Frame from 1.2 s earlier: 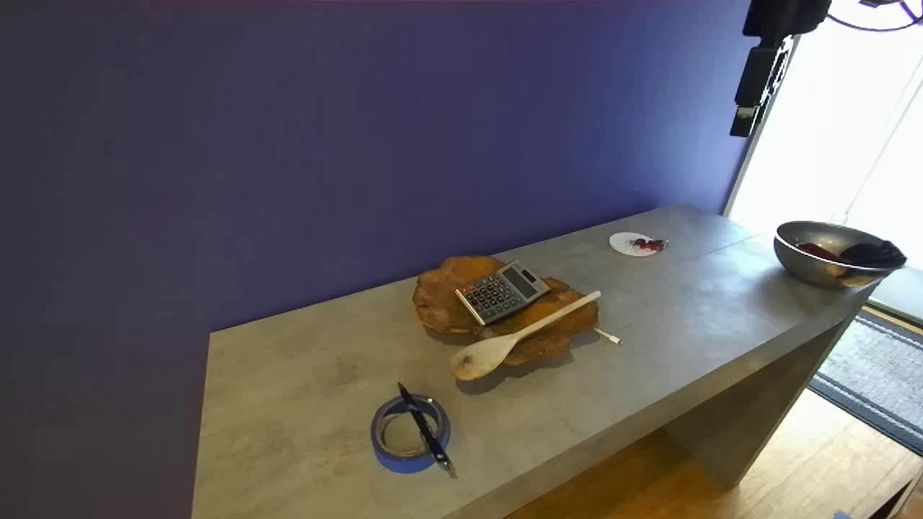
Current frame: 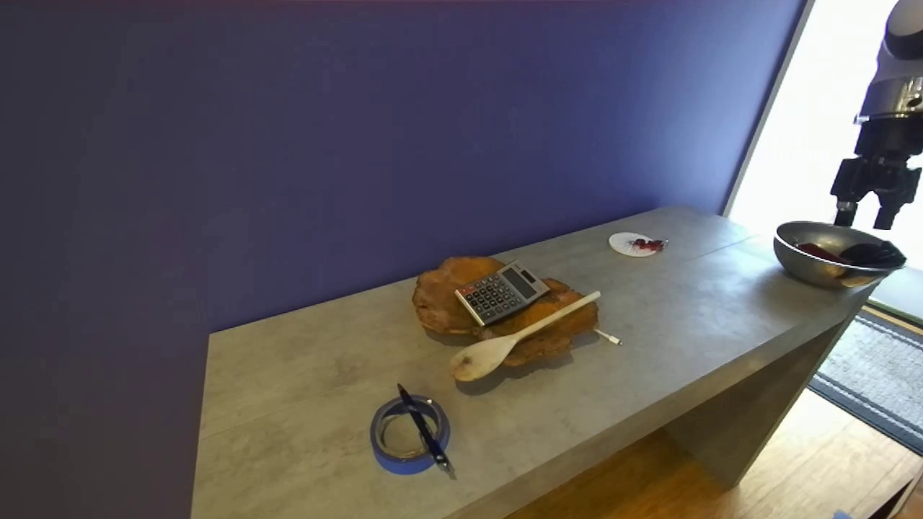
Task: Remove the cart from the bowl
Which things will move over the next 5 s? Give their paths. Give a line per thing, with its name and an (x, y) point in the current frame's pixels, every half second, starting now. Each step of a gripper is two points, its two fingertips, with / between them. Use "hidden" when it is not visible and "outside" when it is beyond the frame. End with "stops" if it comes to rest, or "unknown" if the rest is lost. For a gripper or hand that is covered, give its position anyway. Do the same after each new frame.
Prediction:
small red toy cart: (822, 255) (822, 255) (822, 255) (822, 255) (822, 255) (821, 255) (821, 255) (809, 227) (792, 190) (777, 162) (754, 170)
dark rounded object: (871, 255) (871, 255) (871, 255) (871, 255) (871, 255) (871, 255) (871, 254) (860, 256) (845, 260) (835, 262) (835, 262)
gripper: (880, 228)/(843, 225) (880, 236)/(844, 234) (850, 218)/(820, 218) (847, 228)/(819, 226) (838, 245)/(814, 245) (816, 251)/(802, 251) (812, 259)/(800, 259) (801, 244)/(800, 244) (791, 192)/(790, 193) (772, 154)/(771, 154) (735, 163)/(734, 164)

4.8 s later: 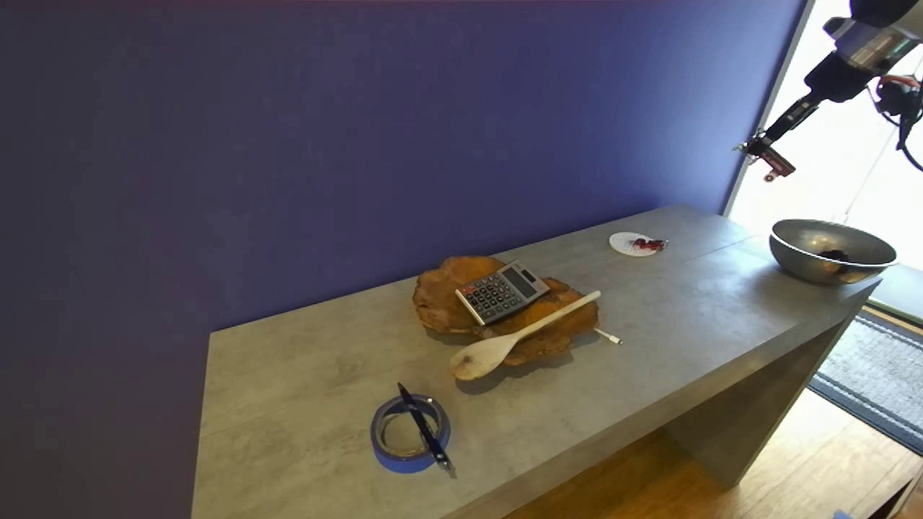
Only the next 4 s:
small red toy cart: (767, 157) (735, 188) (724, 190) (716, 192) (699, 200) (696, 197) (689, 199) (685, 210) (687, 209)
gripper: (754, 153)/(753, 153) (725, 187)/(725, 188) (716, 194)/(717, 195) (708, 192)/(709, 193) (699, 205)/(700, 206) (701, 202)/(703, 203) (691, 204)/(693, 205) (687, 208)/(695, 214) (701, 188)/(725, 206)

